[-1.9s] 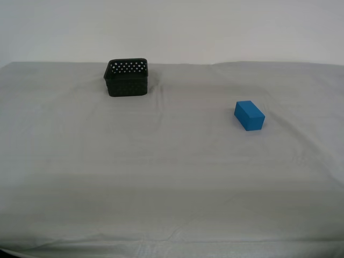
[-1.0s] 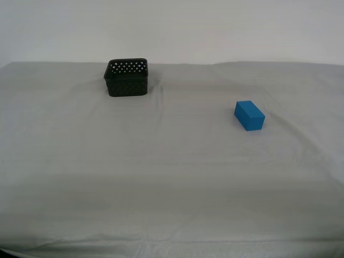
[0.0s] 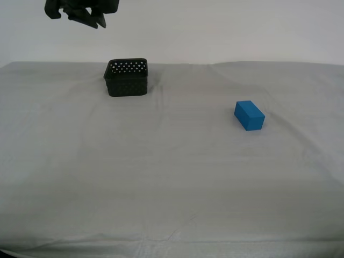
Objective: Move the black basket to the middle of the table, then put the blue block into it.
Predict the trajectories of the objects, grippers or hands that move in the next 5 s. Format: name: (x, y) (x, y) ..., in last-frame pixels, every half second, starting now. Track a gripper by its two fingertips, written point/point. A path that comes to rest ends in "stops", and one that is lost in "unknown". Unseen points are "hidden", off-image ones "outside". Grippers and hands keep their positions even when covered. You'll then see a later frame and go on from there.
black perforated basket: (126, 77) (126, 77) (126, 77) (126, 77) (134, 65) (149, 66) (164, 89) (169, 109) (169, 117) stops
left gripper: (97, 28)/(105, 28) (92, 66)/(111, 67) (98, 75)/(110, 75) (104, 84)/(109, 83) (109, 69)/(113, 68) (118, 66)/(122, 65) (130, 92)/(134, 90) (135, 104)/(148, 101) (121, 96)/(144, 93) (92, 80)/(115, 79) (63, 63)/(86, 64)

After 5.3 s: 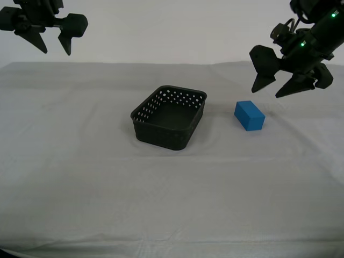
blue block: (249, 115) (249, 115) (249, 115) (245, 112) (217, 92) (177, 64) (172, 85) (167, 117) stops
left gripper: (46, 53)/(69, 55) (46, 58)/(69, 60) (45, 63)/(68, 65) stops
right gripper: (253, 92)/(276, 97) (248, 104)/(270, 106) (243, 115)/(264, 115) (238, 114)/(254, 111) (210, 94)/(226, 90) (170, 67)/(186, 61) (166, 67)/(185, 64) (161, 67)/(184, 68) stops

